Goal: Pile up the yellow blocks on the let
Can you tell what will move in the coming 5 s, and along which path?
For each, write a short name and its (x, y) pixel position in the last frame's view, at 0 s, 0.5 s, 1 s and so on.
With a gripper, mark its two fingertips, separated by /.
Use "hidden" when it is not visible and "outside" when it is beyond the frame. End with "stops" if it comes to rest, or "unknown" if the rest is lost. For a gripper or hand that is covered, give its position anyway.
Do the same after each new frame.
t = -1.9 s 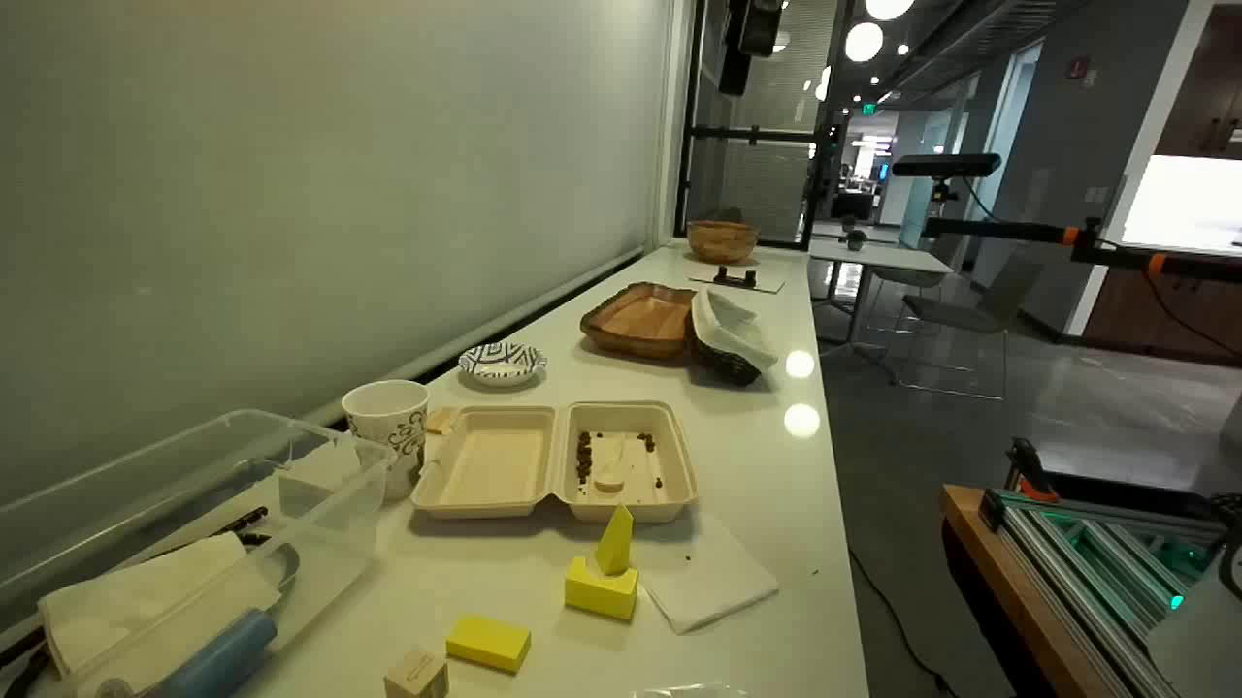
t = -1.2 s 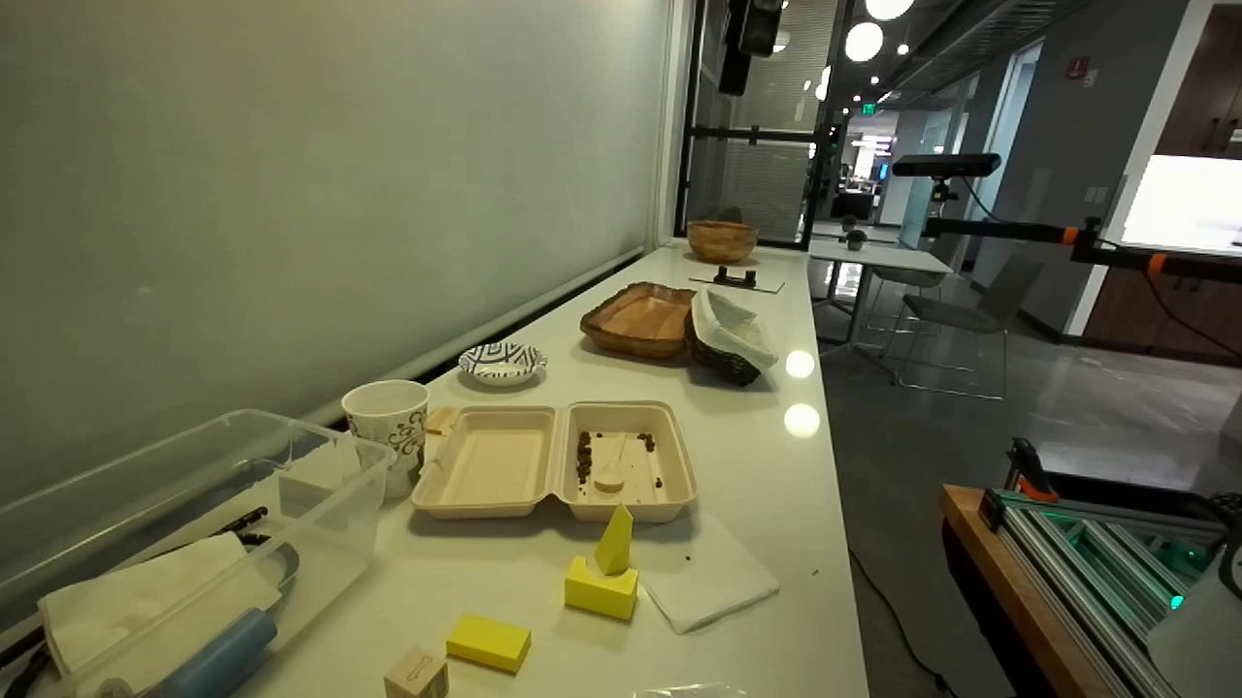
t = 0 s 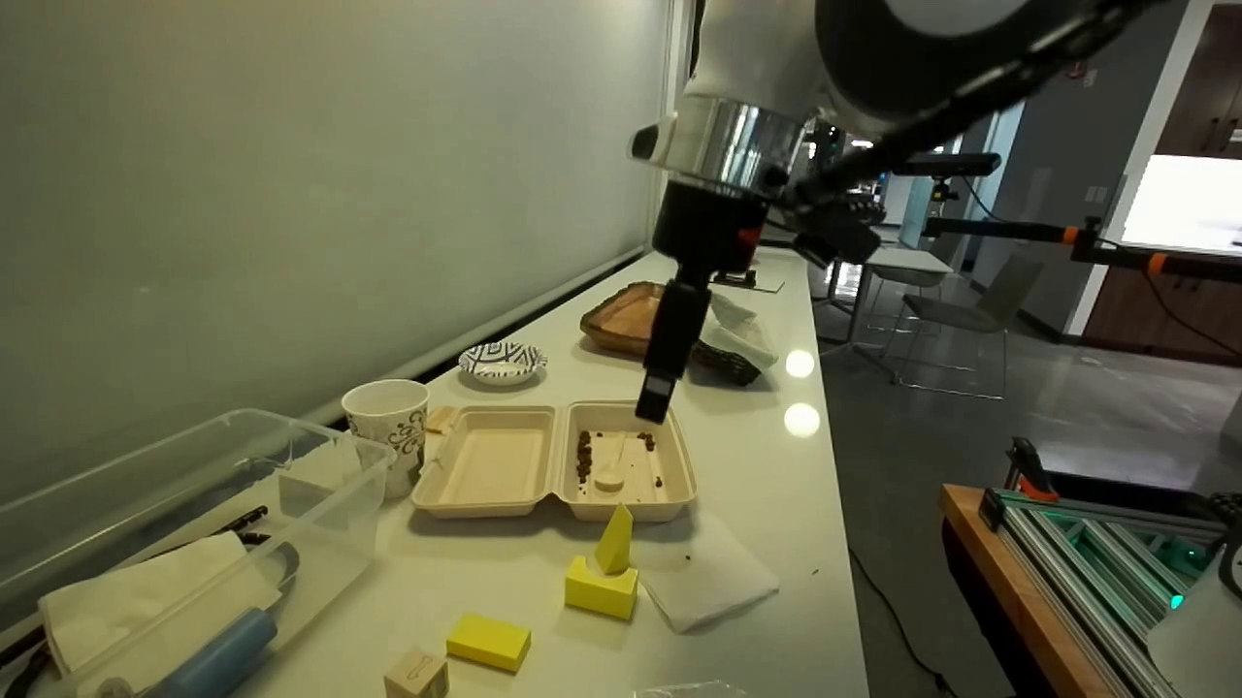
yellow arch block: (602, 589) (602, 589) (602, 589) (602, 589) (602, 589) (600, 590) (590, 595) (576, 600) (513, 607) (473, 613) (478, 613)
gripper: (660, 377)/(648, 416) (655, 381)/(643, 420) (659, 415)/(652, 461) (644, 499)/(638, 565) (624, 541)/(616, 616) (612, 561)/(605, 639) (590, 589)/(585, 633) (573, 597)/(571, 612) (505, 595)/(500, 612) (466, 610)/(458, 626) (474, 605)/(465, 620)

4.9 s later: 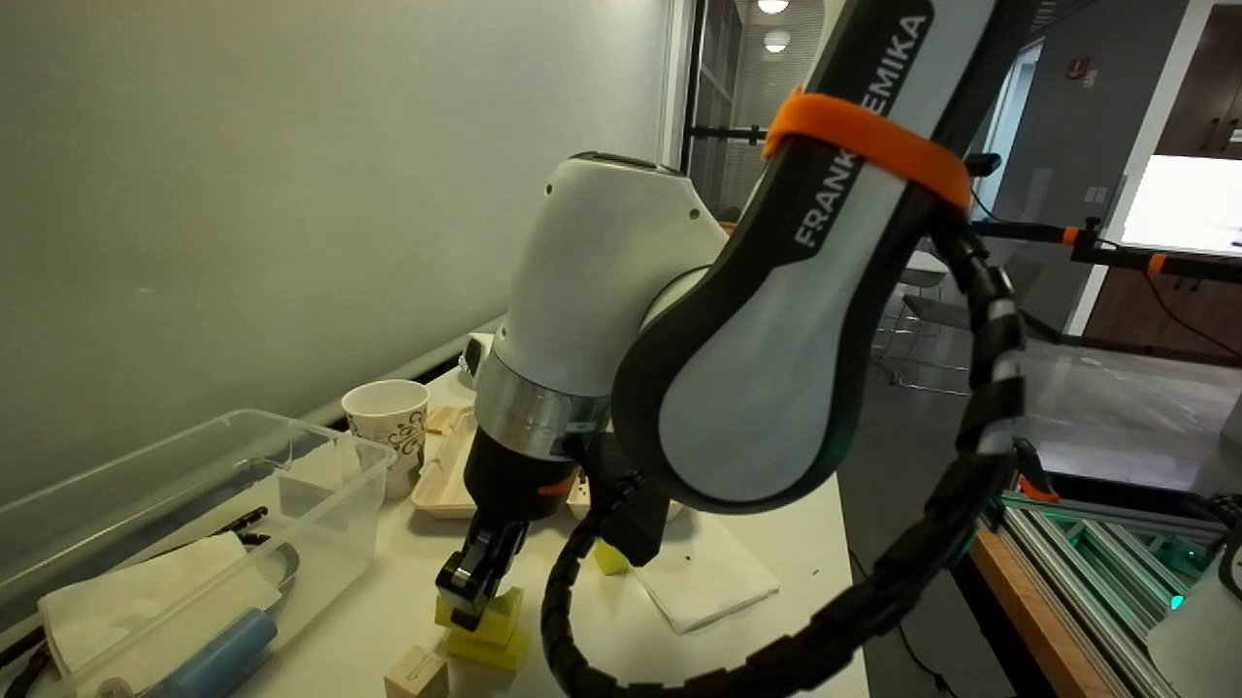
gripper: (474, 607)/(465, 622) (474, 609)/(463, 624) (482, 617)/(470, 632) (481, 610)/(468, 623) (482, 600)/(466, 611) (486, 614)/(469, 624) (490, 608)/(473, 617) (488, 605)/(470, 615) (512, 592)/(439, 629) (569, 533)/(473, 597) (657, 418)/(588, 470)

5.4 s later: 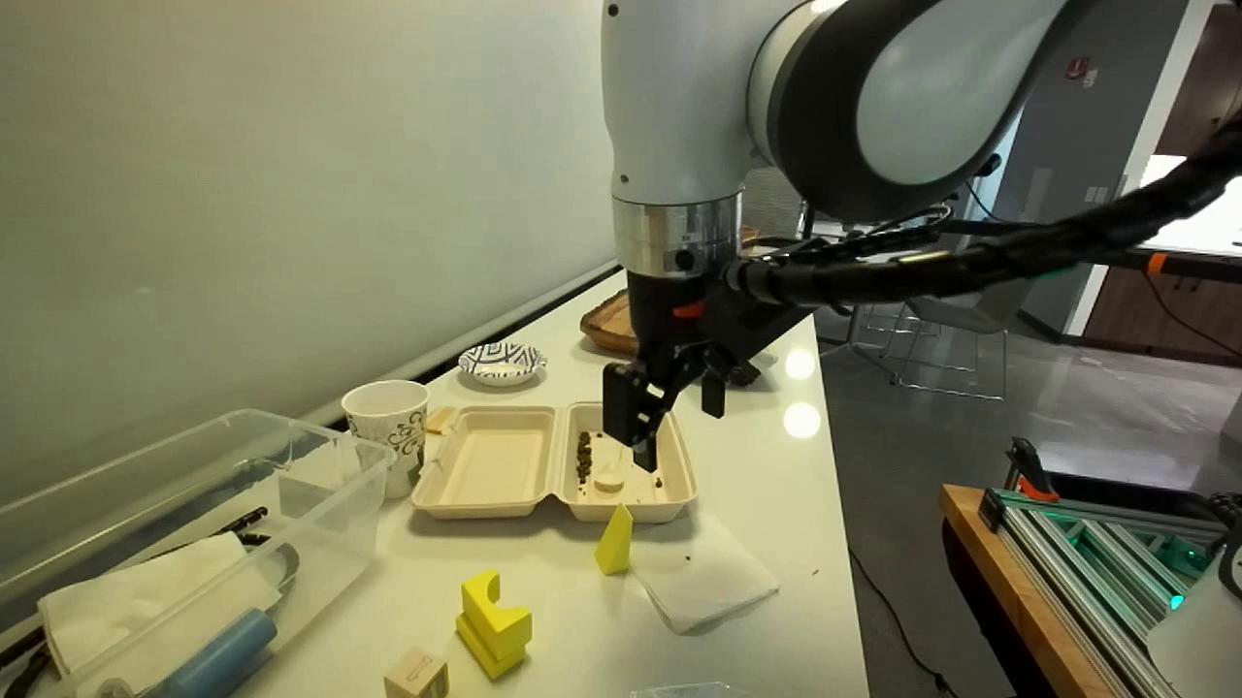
yellow triangular block: (613, 543) (613, 543) (613, 543) (613, 543) (618, 541) (595, 552) (555, 535) (534, 521) (514, 506) (515, 489) (524, 458)
gripper: (707, 413)/(647, 463) (687, 465)/(643, 490) (659, 503)/(617, 520) (645, 508)/(615, 519) (635, 514)/(618, 520) (612, 527)/(605, 529) (561, 488)/(554, 491) (537, 451)/(531, 455) (532, 484)/(525, 489) (530, 470)/(524, 475) (553, 437)/(546, 441)

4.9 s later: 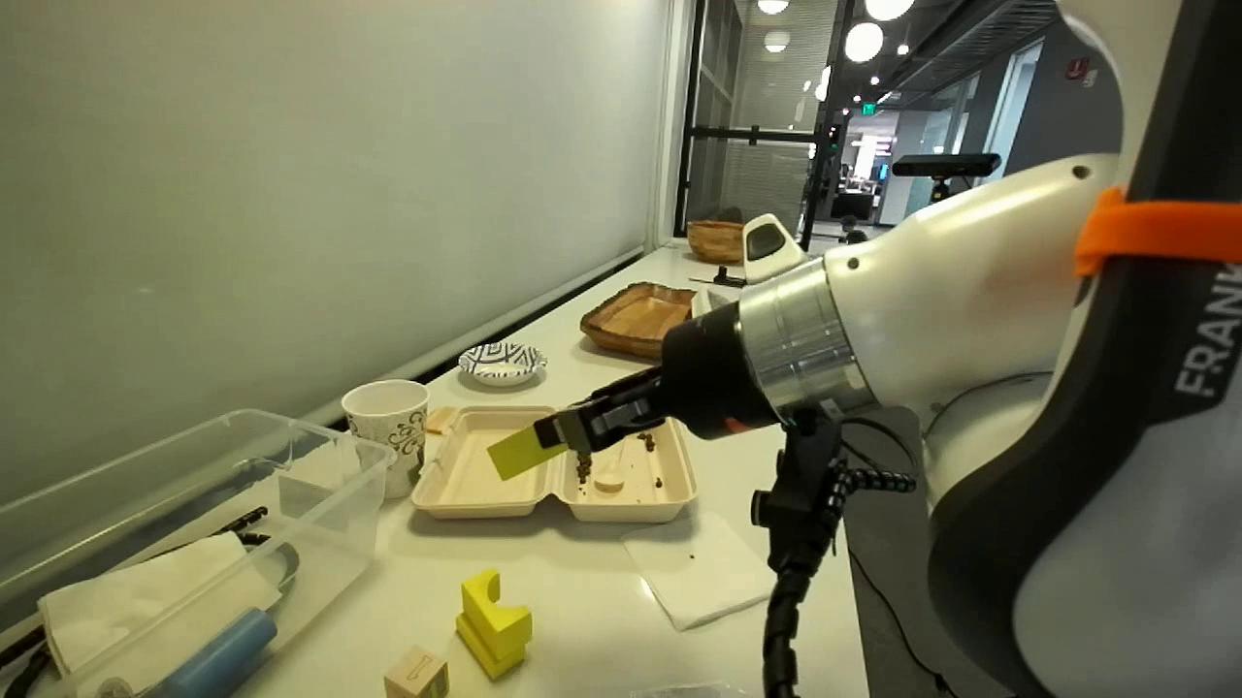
yellow triangular block: (524, 450) (526, 481) (509, 509) (492, 537) (492, 564) (509, 588) (592, 637) stops
gripper: (545, 435)/(538, 439) (545, 469)/(539, 473) (517, 510)/(510, 514) (512, 540)/(504, 545) (502, 550)/(494, 556) (508, 550)/(491, 562) (538, 539)/(473, 588) (553, 543)/(467, 609) (565, 465)/(478, 536) (687, 435)/(638, 511) (701, 446)/(670, 521)

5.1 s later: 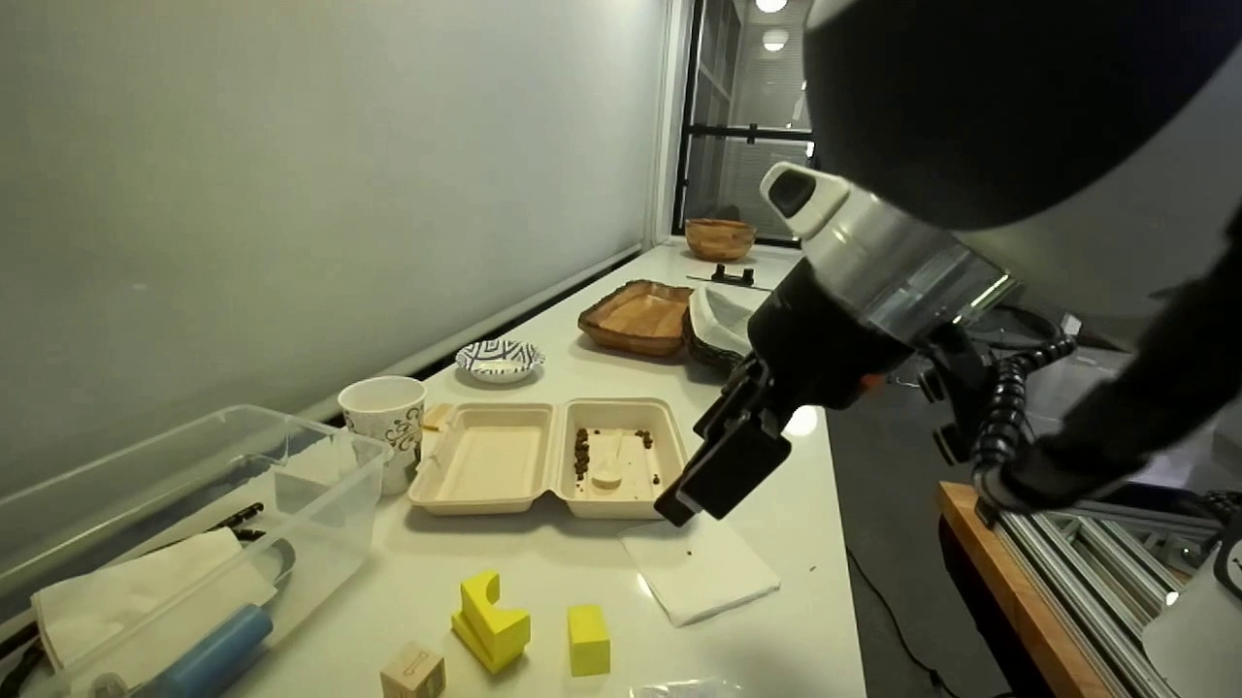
gripper: (699, 443)/(669, 518) (695, 488)/(675, 570) (637, 533)/(635, 611) (598, 541)/(603, 620) (604, 570)/(617, 652) (599, 573)/(613, 657) (600, 588)/(616, 674) (592, 599)/(608, 688) (584, 606)/(594, 675) (576, 608)/(584, 669) (558, 623)/(562, 651)

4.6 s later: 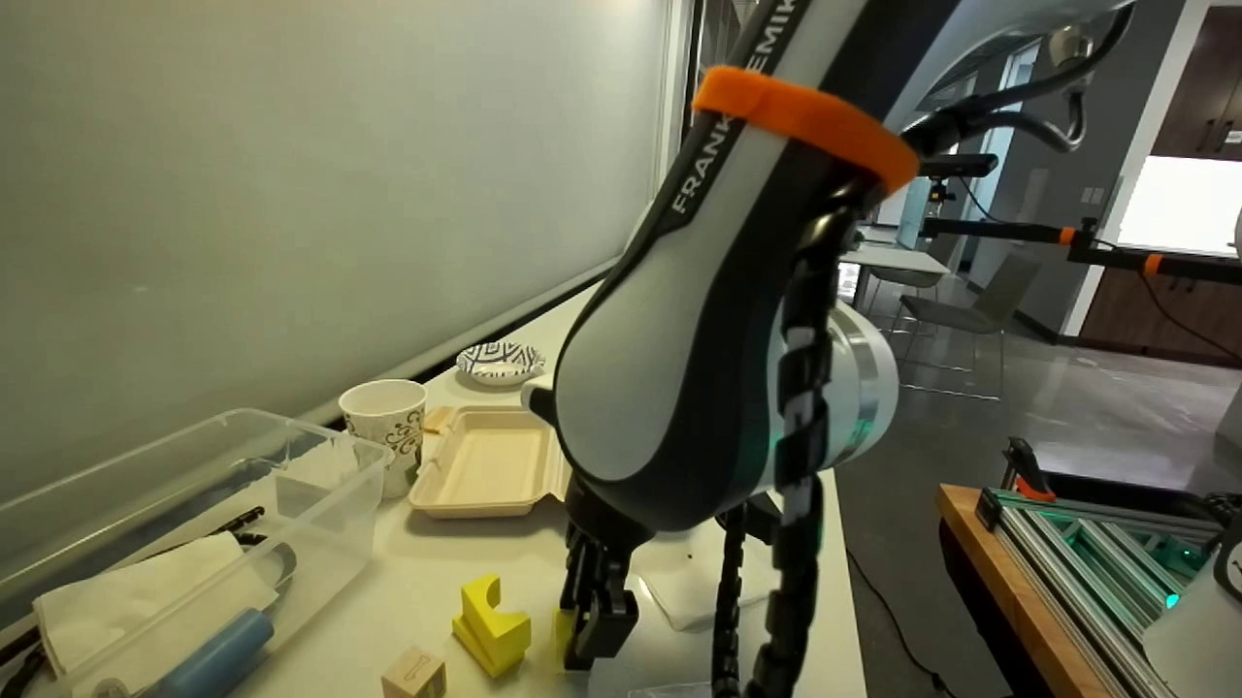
yellow triangular block: (574, 632) (574, 631) (573, 629) (575, 628) (607, 630) stops
gripper: (572, 610)/(580, 665) (556, 627)/(558, 646) (551, 630)/(551, 631) (572, 627)/(572, 628) (610, 616)/(610, 624) (608, 510)/(574, 557) (616, 487)/(559, 550) (617, 501)/(534, 543) (669, 555)/(570, 584) (675, 567)/(574, 588) (684, 593)/(581, 612)

